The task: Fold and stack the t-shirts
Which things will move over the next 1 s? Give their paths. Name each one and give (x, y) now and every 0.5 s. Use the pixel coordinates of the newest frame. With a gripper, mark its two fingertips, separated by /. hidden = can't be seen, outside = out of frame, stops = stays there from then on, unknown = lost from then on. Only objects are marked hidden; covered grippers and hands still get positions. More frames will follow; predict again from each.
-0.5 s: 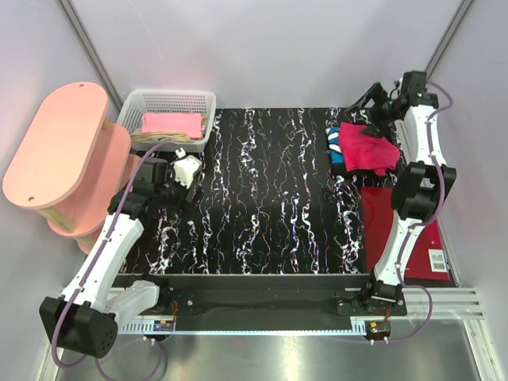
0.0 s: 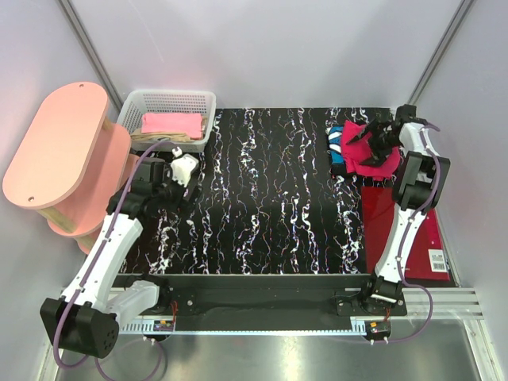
robot's left gripper: (170, 193)/(194, 208) (166, 183)/(191, 198) (159, 178)/(187, 190)
robot's right gripper: (347, 145)/(360, 163) (343, 121)/(354, 140) (331, 133)/(351, 130)

